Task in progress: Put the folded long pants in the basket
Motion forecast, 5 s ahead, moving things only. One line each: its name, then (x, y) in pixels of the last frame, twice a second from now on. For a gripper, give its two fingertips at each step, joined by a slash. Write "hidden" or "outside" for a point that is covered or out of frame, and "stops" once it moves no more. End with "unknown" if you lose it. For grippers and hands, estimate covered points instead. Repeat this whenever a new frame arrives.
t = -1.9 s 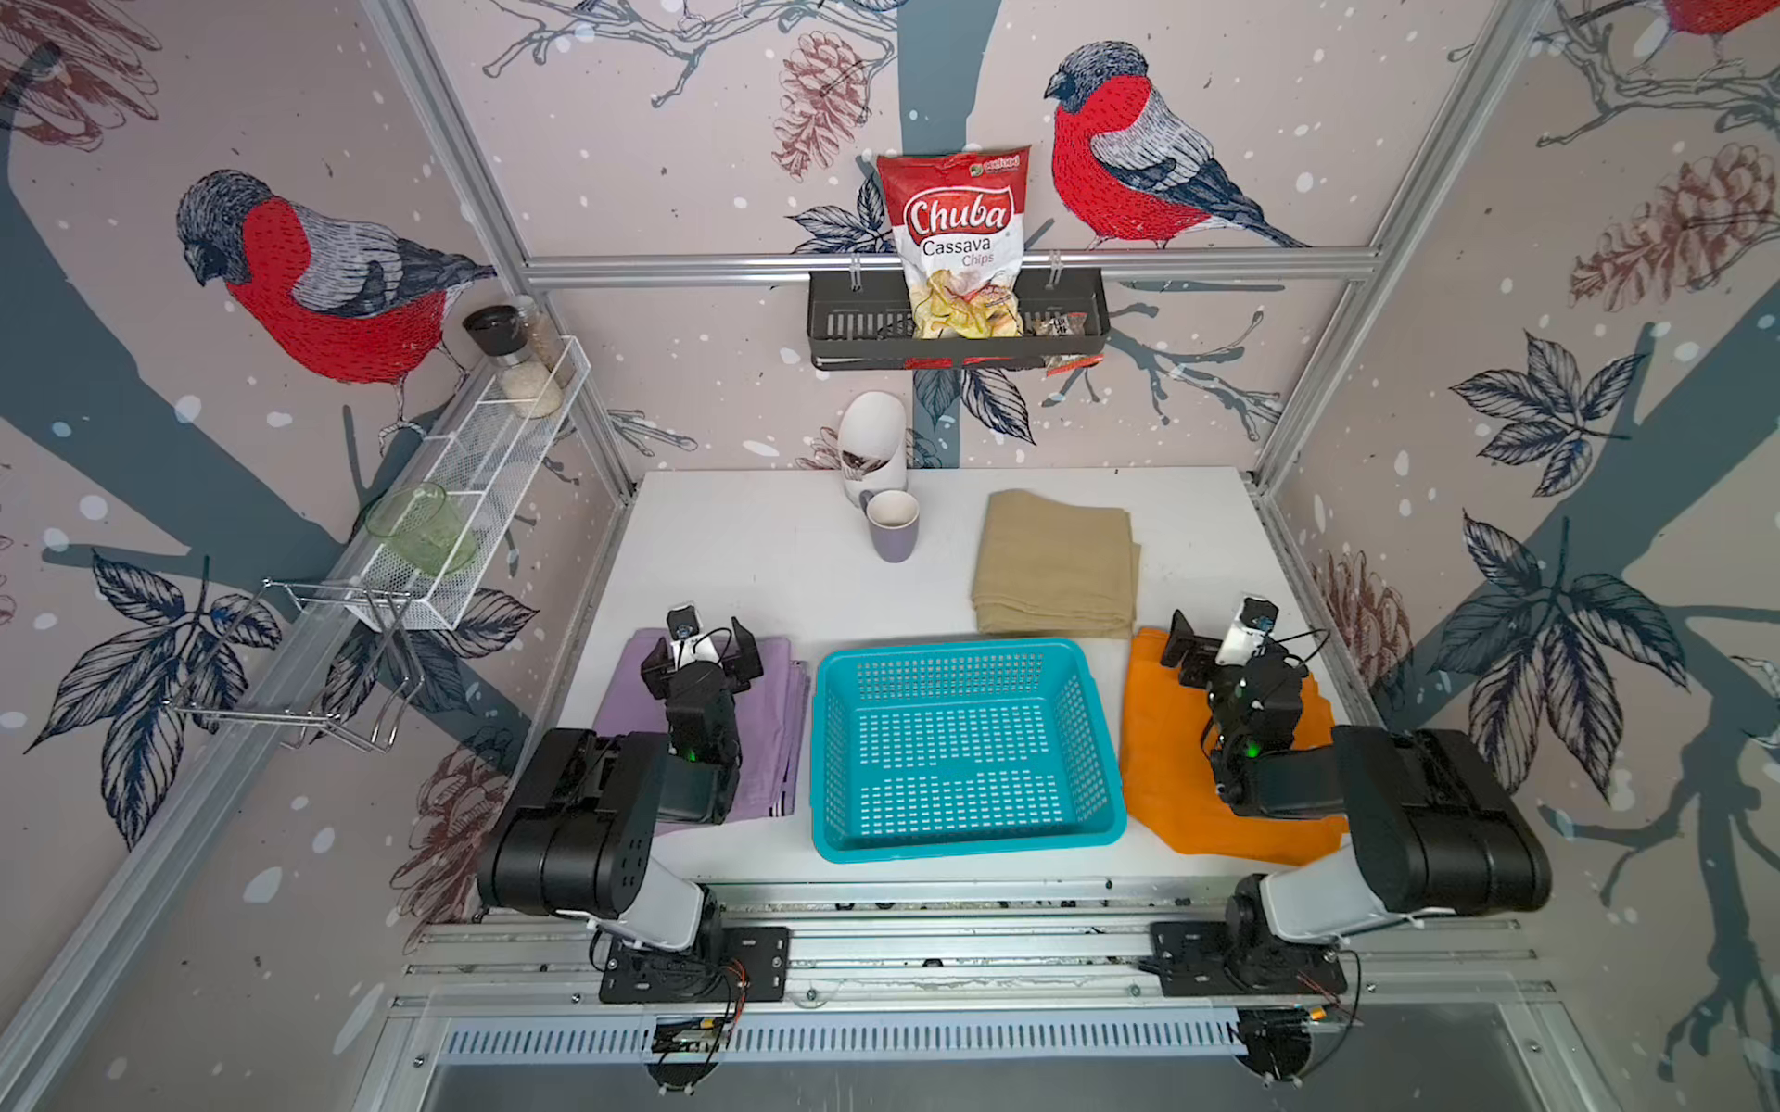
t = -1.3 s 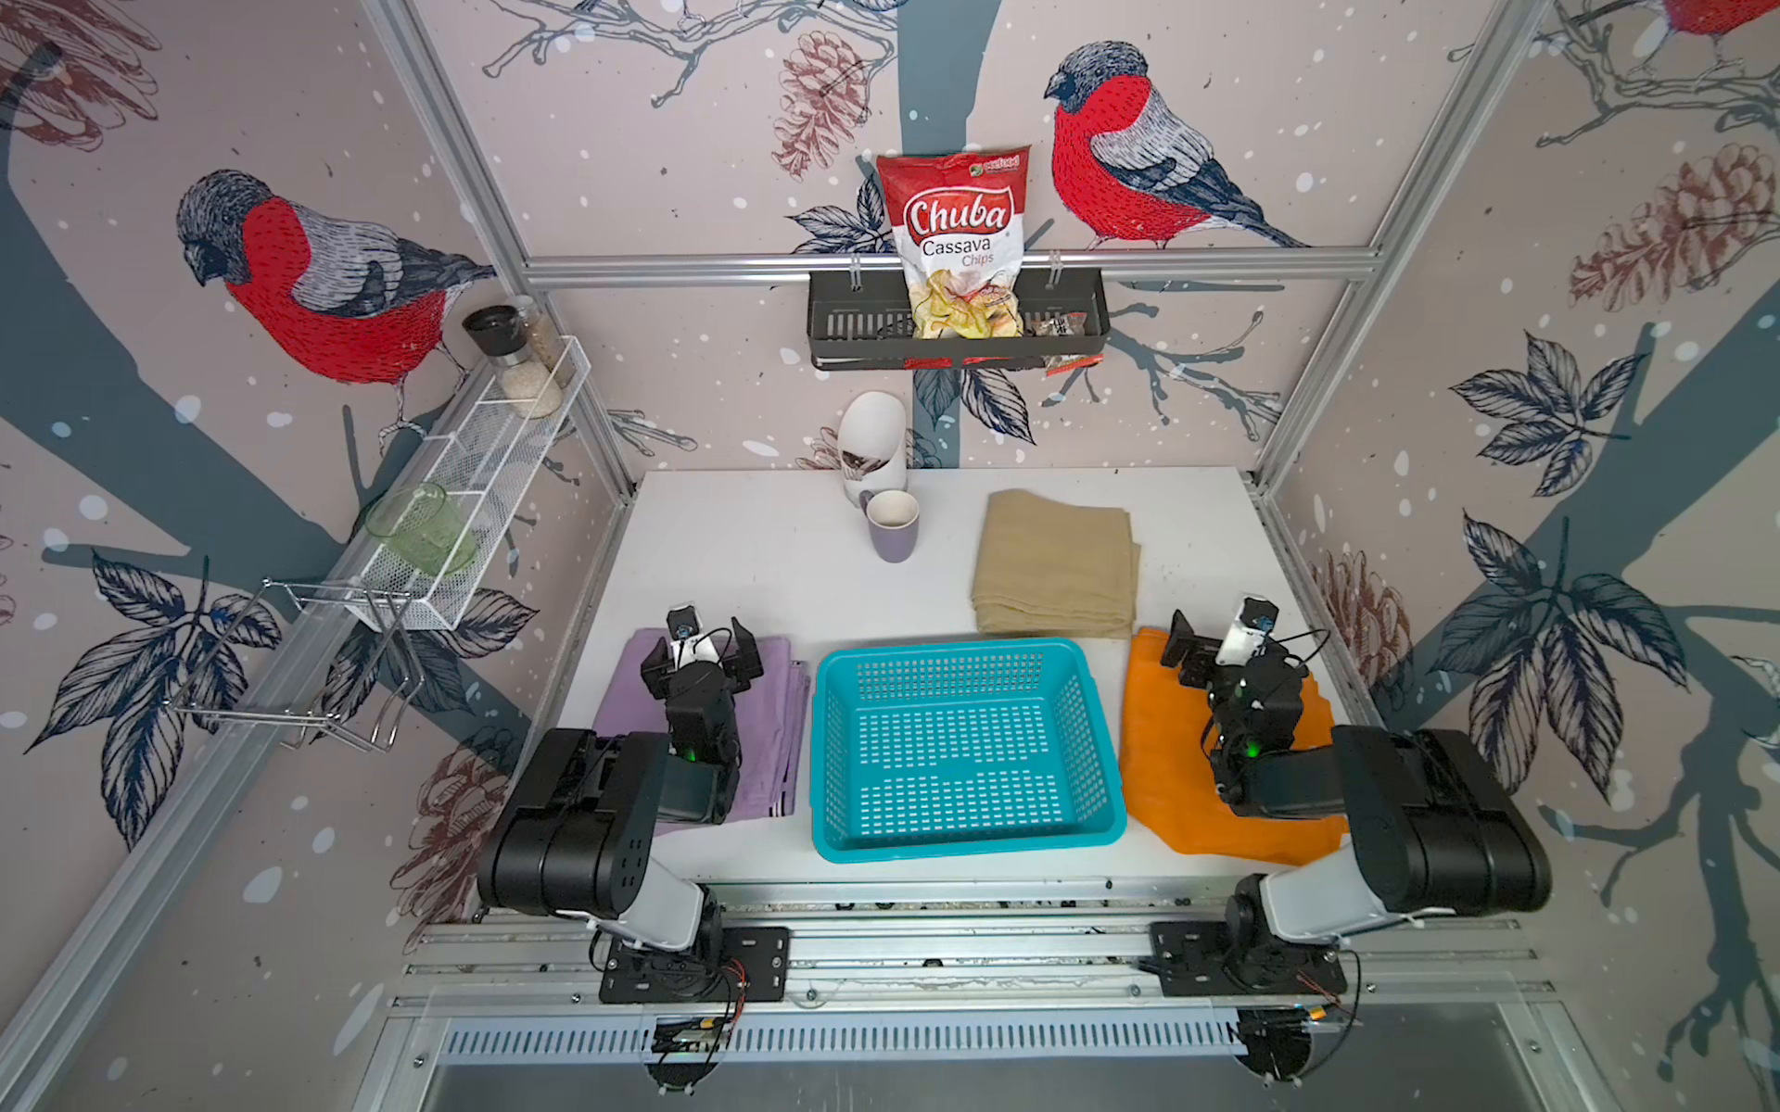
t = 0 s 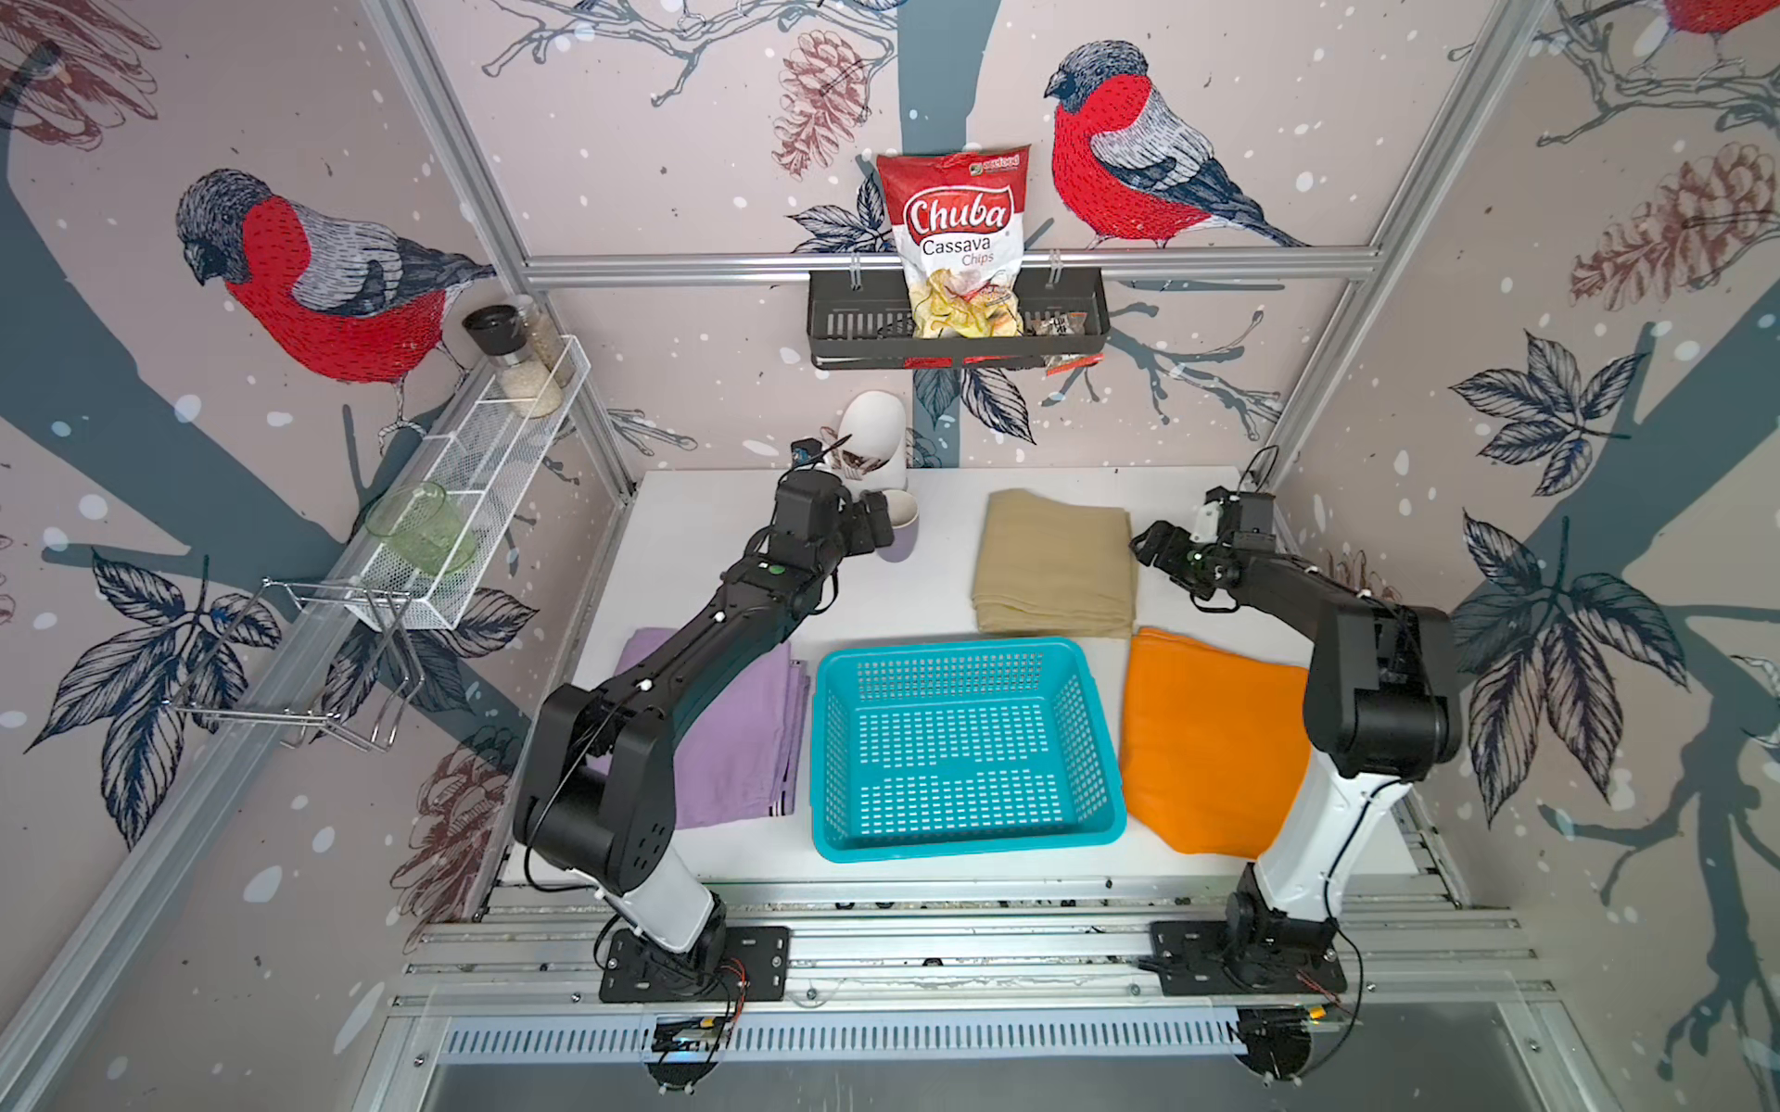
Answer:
tan folded pants: (1054, 564) (1052, 564) (1046, 562) (1055, 570) (1055, 573) (1061, 556) (1072, 517) (1026, 570) (979, 646) (962, 721) (962, 745)
robot's left gripper: (823, 511)/(884, 500) (854, 549)/(913, 538) (907, 520)/(962, 511) (969, 545)/(1010, 537) (983, 565)/(1010, 558) (1016, 538)/(1020, 537) (1023, 482)/(1028, 480) (969, 550)/(974, 548) (885, 645)/(890, 643) (880, 725)/(886, 724) (879, 745)/(885, 744)
robot's right gripper: (1130, 544)/(1169, 567) (1095, 561)/(1125, 583) (1099, 569)/(1106, 574) (1109, 586)/(1118, 592) (1104, 582)/(1112, 587) (1103, 563)/(1111, 569) (1123, 516)/(1132, 521) (1080, 569)/(1091, 572) (1022, 644)/(1033, 645) (1018, 724)/(1030, 726) (1017, 735)/(1028, 739)

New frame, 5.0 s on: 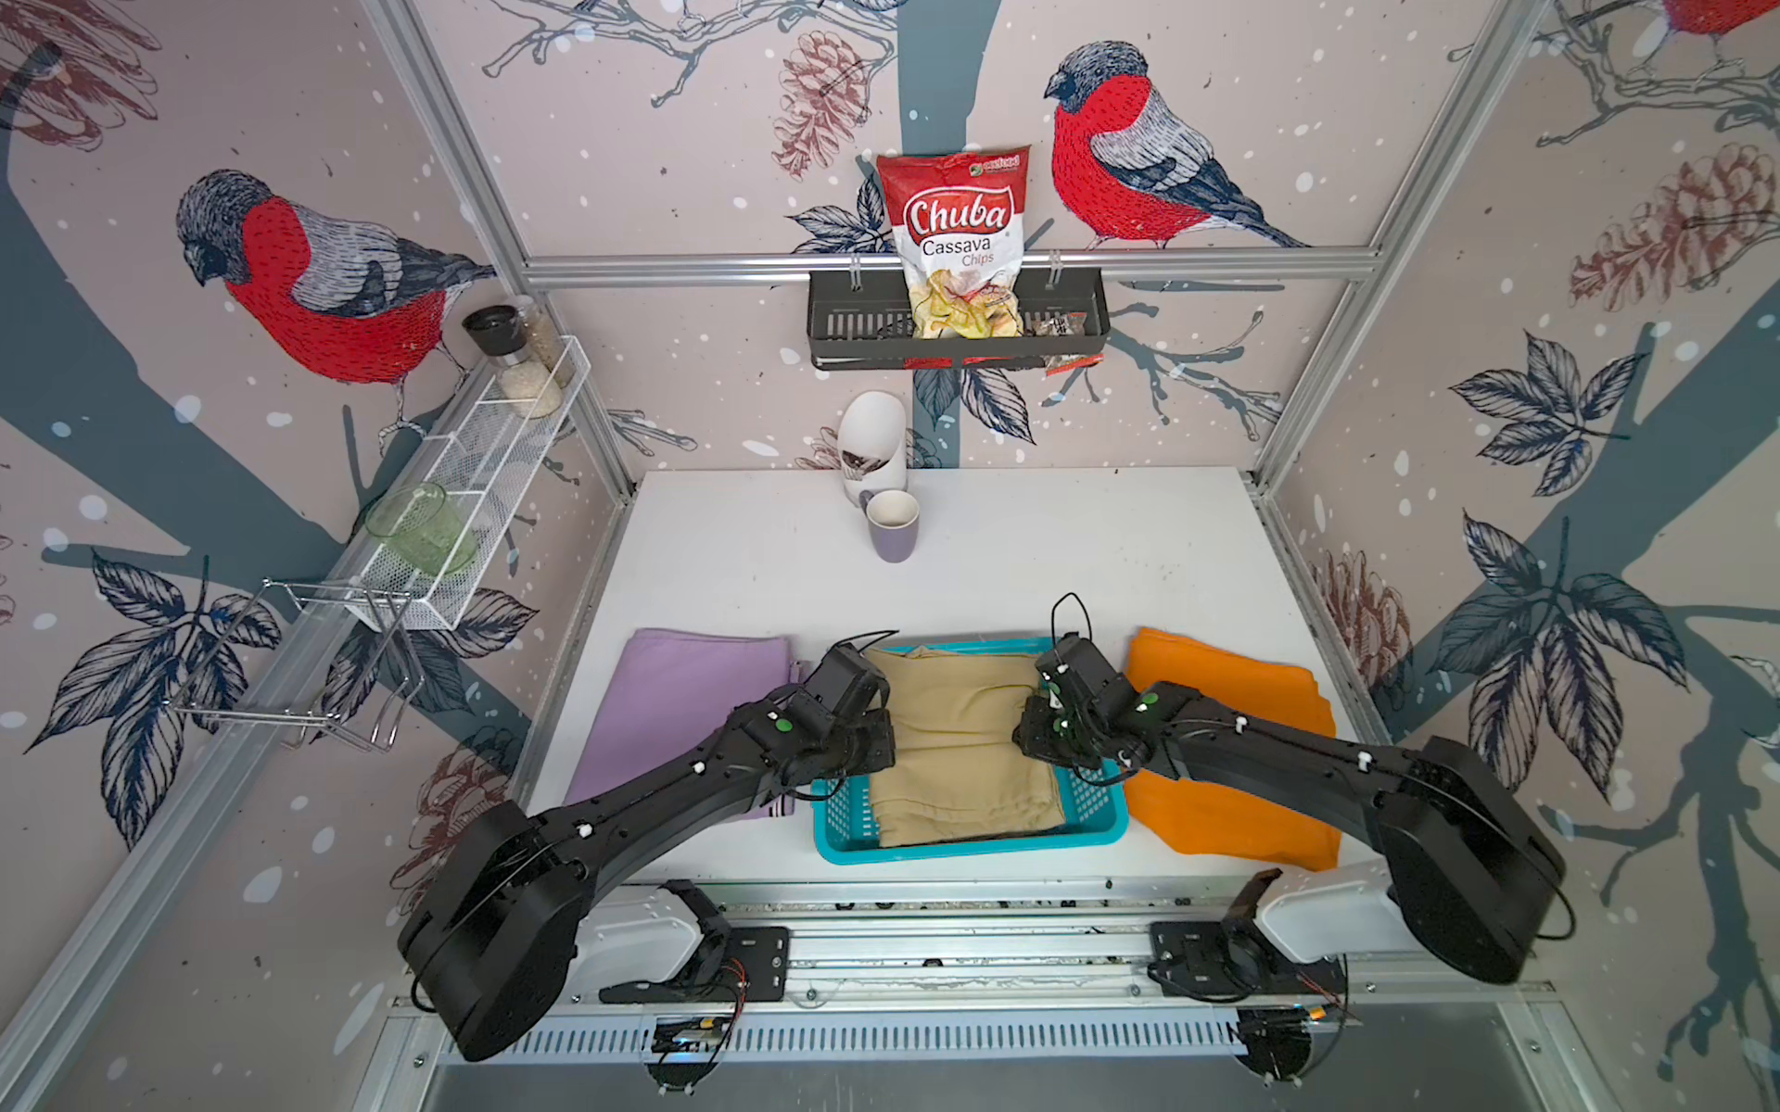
tan folded pants: (962, 745) (962, 745) (959, 740) (958, 703) (957, 681) stops
orange folded pants: (1227, 751) (1227, 751) (1227, 751) (1227, 751) (1227, 751) (1225, 747) (1202, 688) (1139, 589) (1115, 584) stops
teal plastic basket: (968, 748) (957, 742) (956, 740) (949, 702) (946, 681) stops
robot's left gripper: (879, 745)/(885, 744) (851, 729)/(917, 718) (860, 632)/(924, 615) (856, 634)/(916, 614) (865, 620)/(924, 600) (955, 539)/(1010, 528) (1013, 516)/(1062, 507) (1002, 534)/(1046, 519) (987, 552)/(1029, 532) (1003, 567)/(1044, 547) (1015, 568)/(1049, 550)
robot's right gripper: (1017, 735)/(1028, 739) (1006, 712)/(1044, 718) (1062, 671)/(1104, 679) (1064, 678)/(1079, 681) (1051, 619)/(1088, 627) (1164, 688)/(1206, 709) (1149, 650)/(1186, 667) (1073, 564)/(1105, 576) (1093, 539)/(1130, 557) (1176, 575)/(1215, 605) (1150, 572)/(1183, 597)

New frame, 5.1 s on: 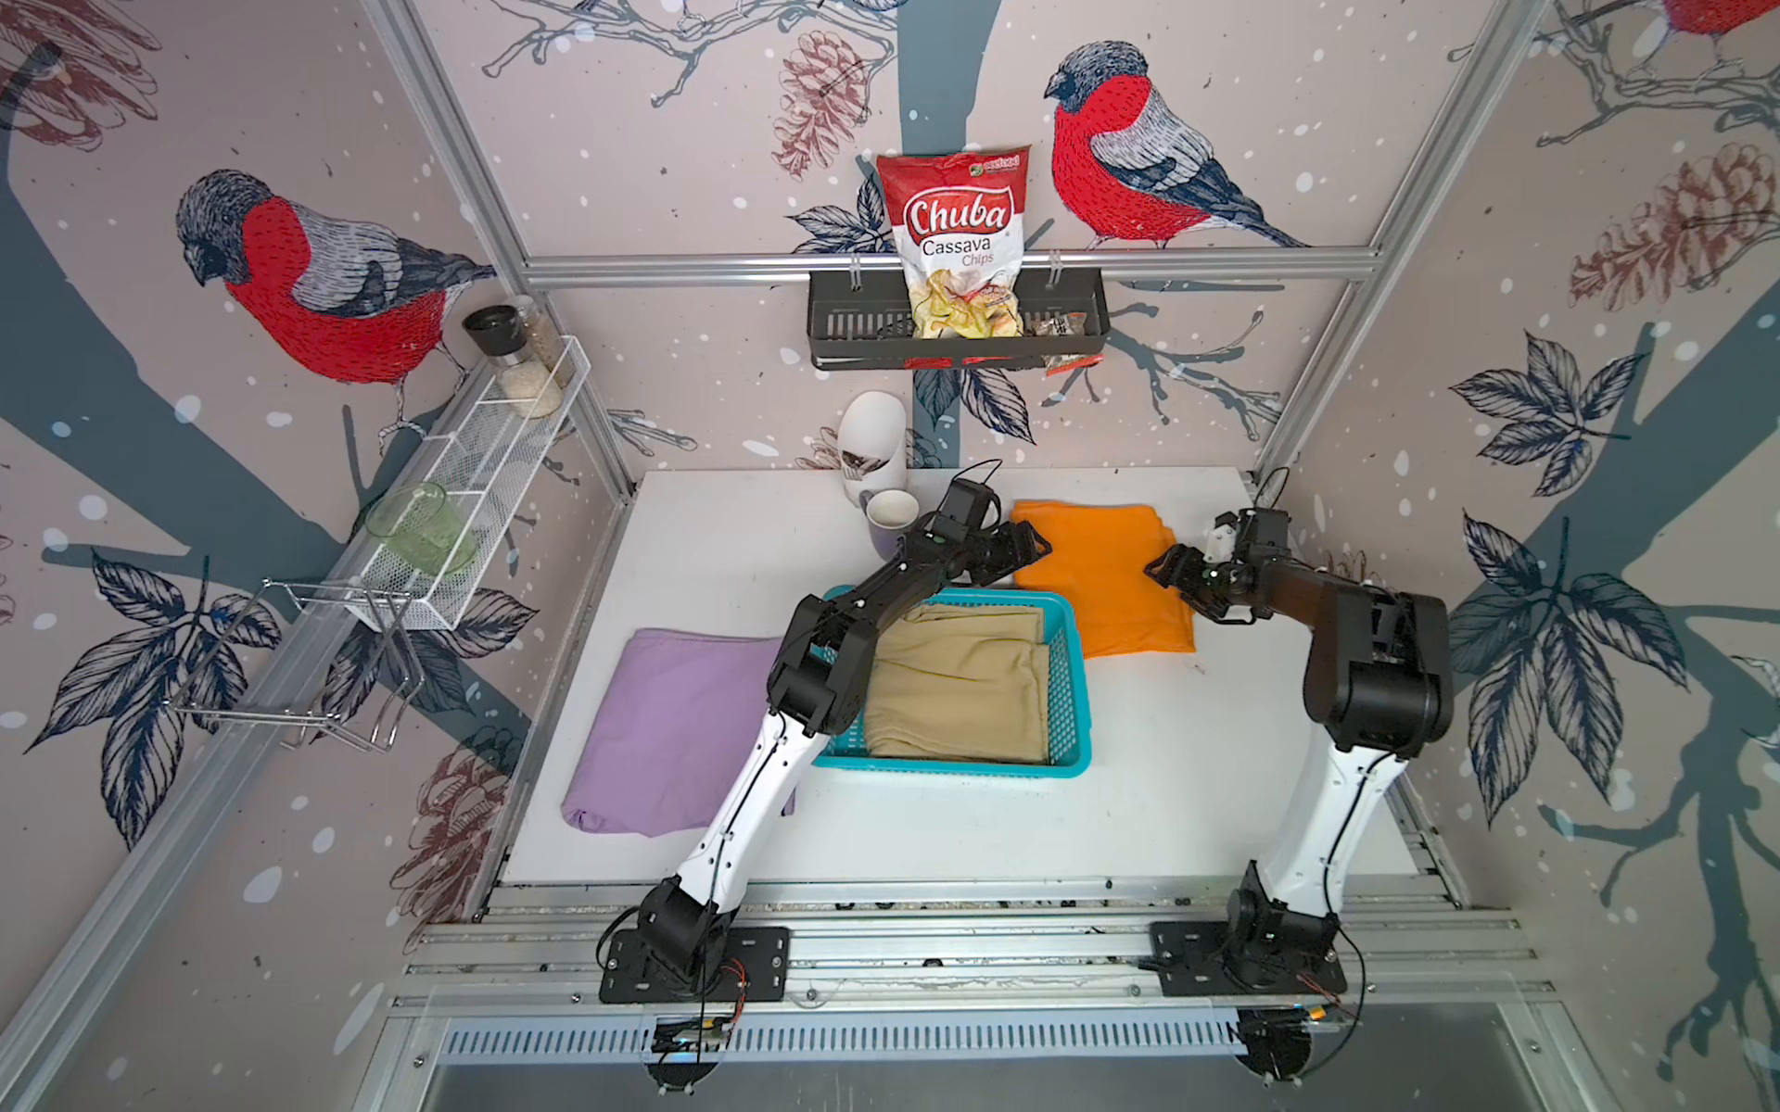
orange folded pants: (1101, 578) (1093, 575) (1099, 562) (1101, 515) (1085, 506) (1020, 555) (963, 660) (954, 675) (943, 673) (945, 665) (948, 654)
robot's left gripper: (1018, 567)/(1051, 550) (1031, 564)/(1035, 561) (1038, 541)/(1043, 537) (1035, 495)/(1040, 491) (1042, 456)/(1046, 452) (984, 511)/(991, 508) (903, 622)/(912, 620) (880, 660)/(888, 658) (871, 666)/(880, 665) (858, 608)/(910, 599) (805, 615)/(855, 592)
robot's right gripper: (1144, 572)/(1173, 594) (1140, 579)/(1146, 584) (1140, 554)/(1148, 560) (1152, 501)/(1160, 507) (1153, 477)/(1161, 483) (1061, 549)/(1072, 553) (1008, 650)/(1018, 655) (1012, 681)/(1022, 687) (1004, 680)/(1019, 690) (1035, 632)/(1071, 645) (1059, 674)/(1073, 679)

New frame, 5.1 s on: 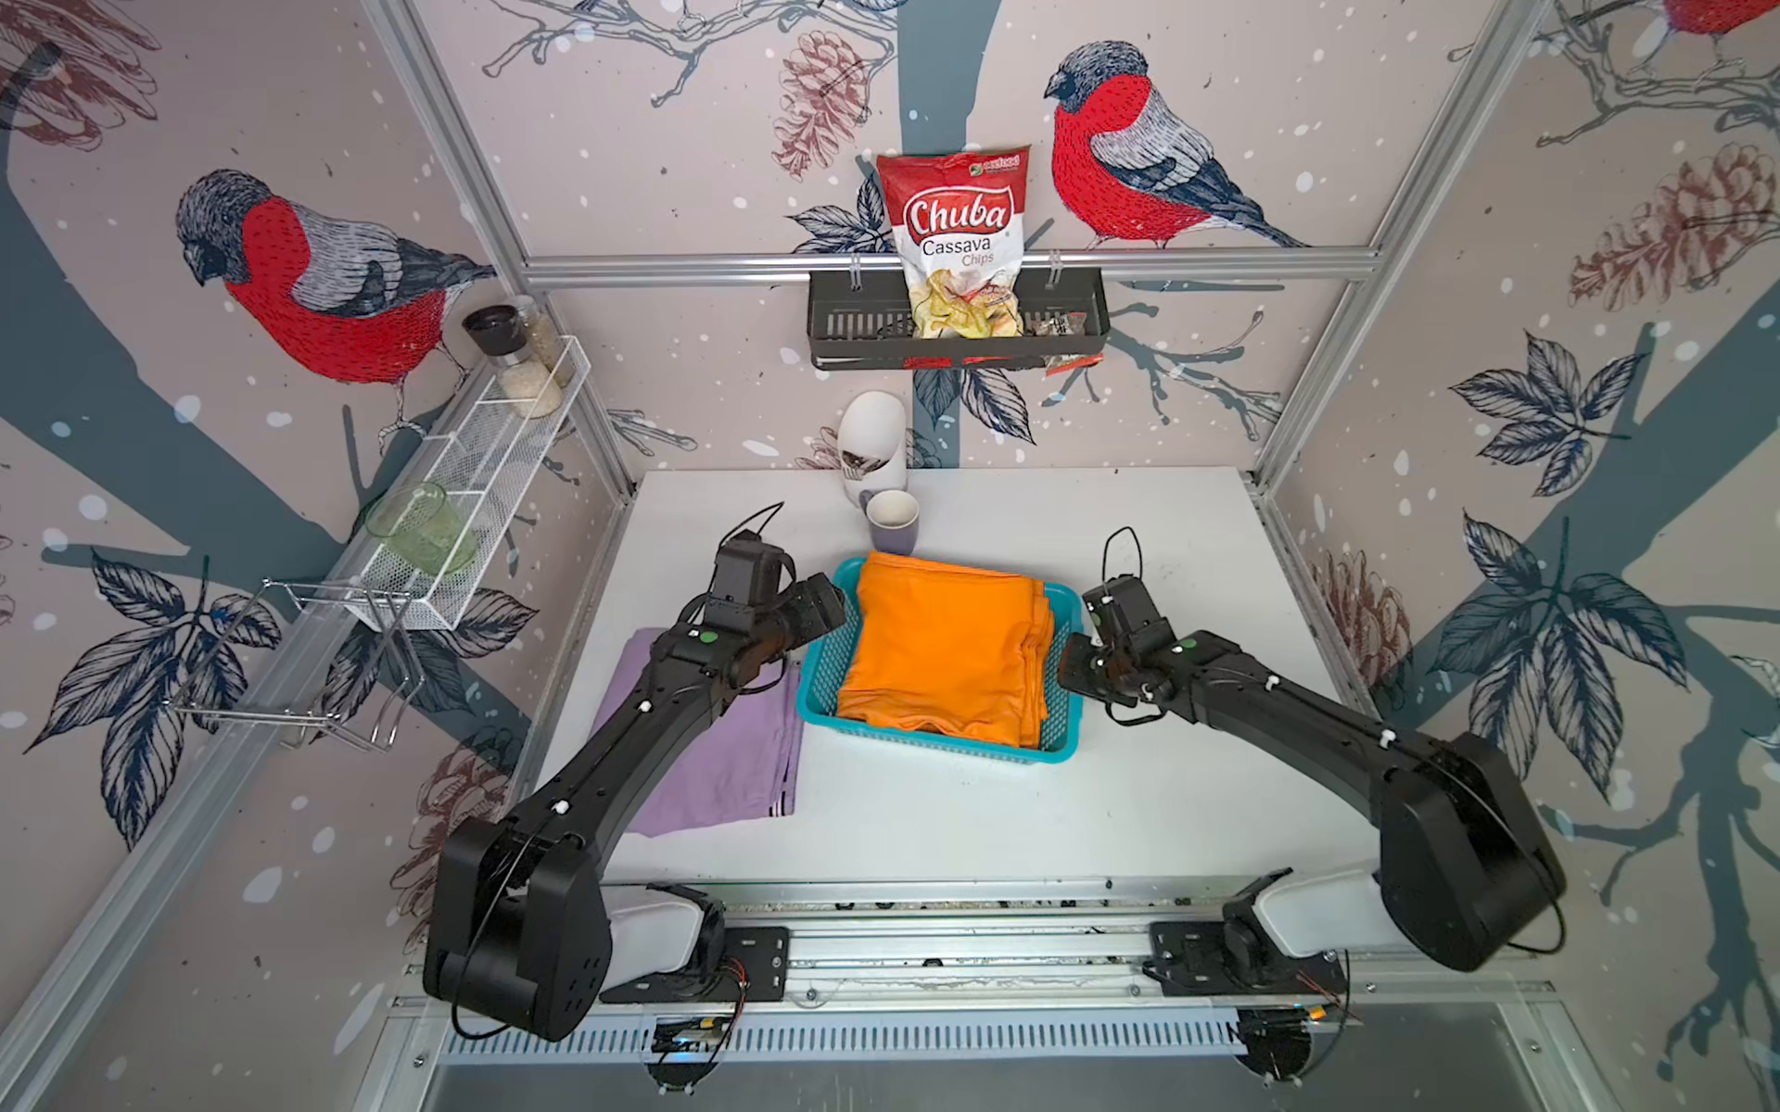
orange folded pants: (948, 651) (1011, 622) (1045, 609) stops
purple folded pants: (690, 728) (690, 728) (690, 728) (692, 727) (706, 720) (729, 714) (729, 715) (740, 714) (780, 696) (795, 683) (793, 681)
teal plastic basket: (946, 662) (1011, 633) (1045, 620) stops
robot's left gripper: (791, 622)/(841, 596) (763, 646)/(814, 617) (723, 693)/(773, 651) (724, 732)/(740, 715) (763, 725)/(777, 707) (718, 669)/(741, 638) (690, 704)/(712, 670) (690, 714)/(713, 679) (692, 706)/(718, 673) (698, 715)/(723, 684) (684, 688)/(718, 656)
robot's right gripper: (1062, 667)/(1072, 671) (1150, 625)/(1162, 627) (1171, 548)/(1242, 567) (931, 600)/(993, 598) (821, 645)/(877, 636) (797, 656)/(846, 651) (784, 678)/(831, 673) (805, 677)/(808, 677) (867, 649)/(873, 648) stops

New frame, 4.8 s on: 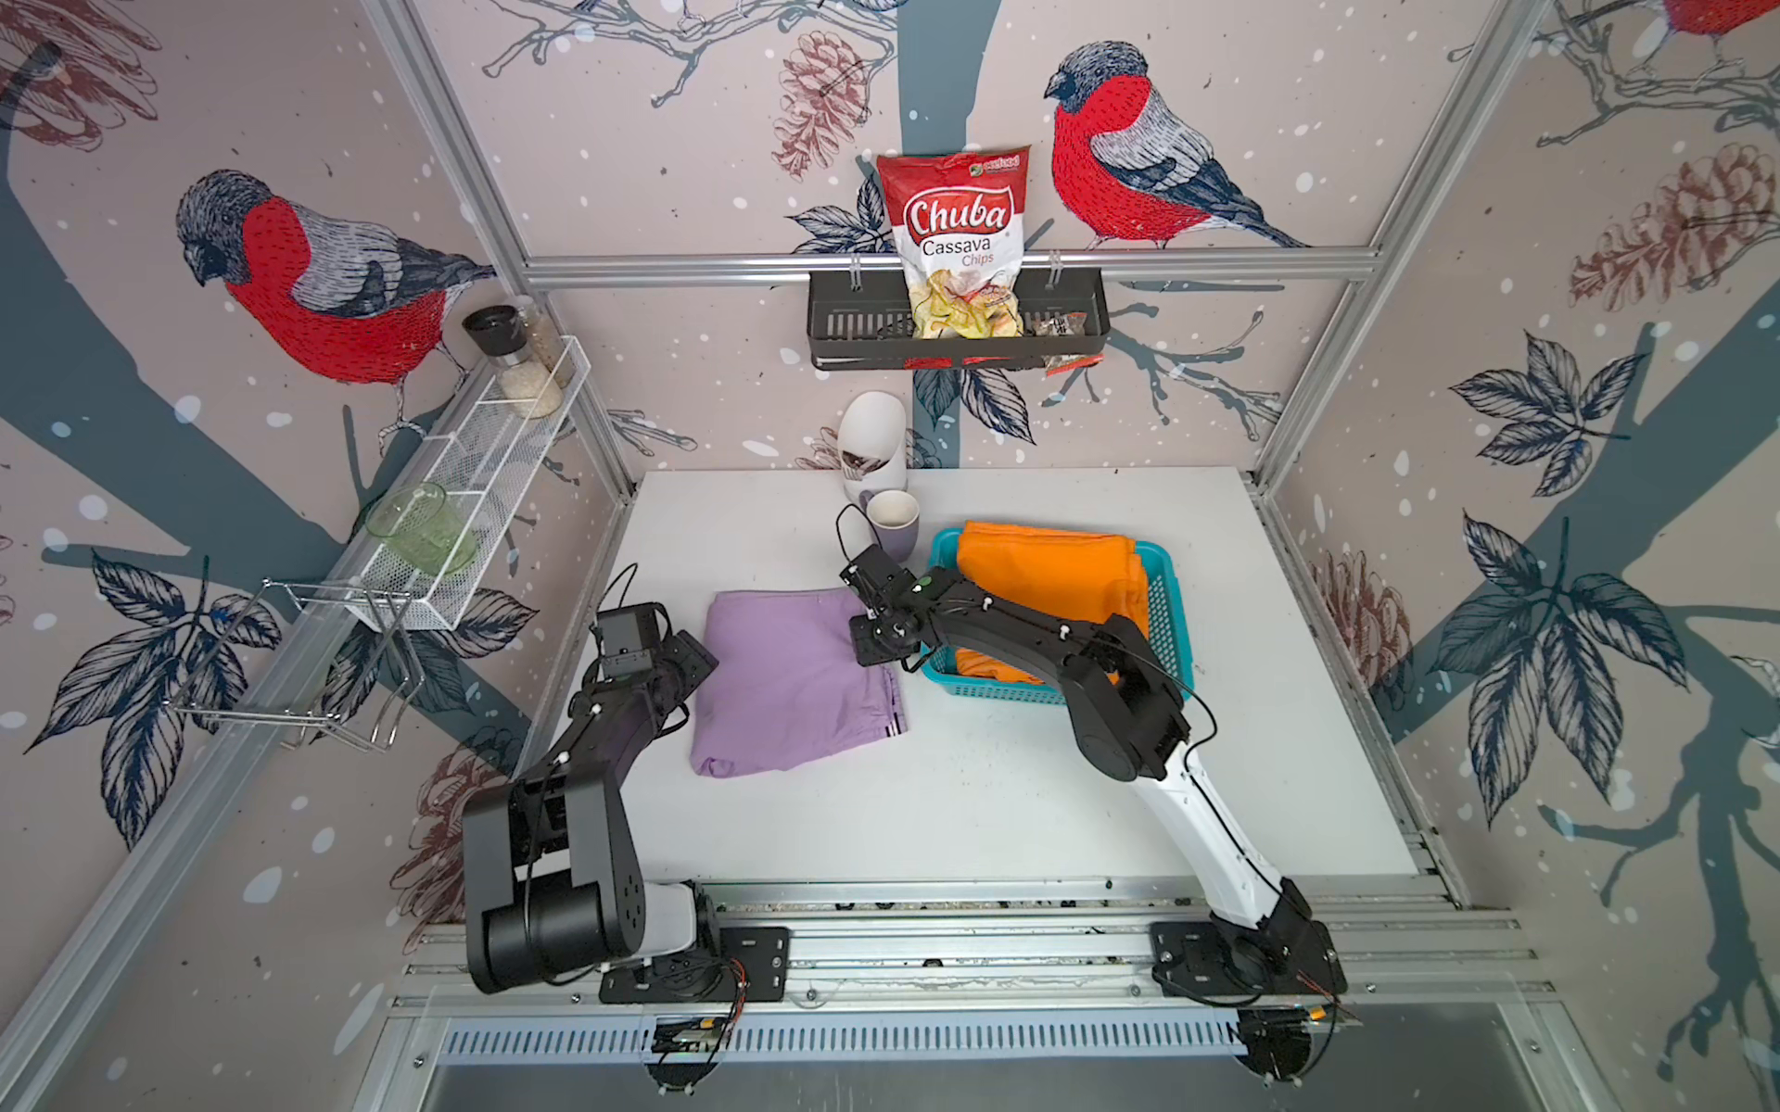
purple folded pants: (793, 681) (792, 681) (789, 669) (808, 606) (978, 575) (1059, 595) (1051, 611) (1051, 609) stops
robot's left gripper: (668, 690)/(701, 654) (701, 681)/(729, 654) (718, 669)/(721, 665) (732, 564)/(735, 561) (909, 538)/(912, 535) (971, 557)/(974, 555) (961, 601)/(964, 599) (934, 559)/(985, 533) (805, 545)/(869, 543) (688, 653)/(756, 651) (711, 630)/(775, 633)
robot's right gripper: (867, 650)/(873, 649) (866, 650)/(873, 648) (848, 639)/(855, 637) (860, 561)/(866, 561) (1065, 542)/(1072, 543) (1150, 584)/(1156, 587) (1128, 619)/(1134, 622) (1146, 563)/(1209, 584) (1171, 631)/(1241, 645) (1178, 628)/(1249, 641) (1181, 610)/(1250, 622)

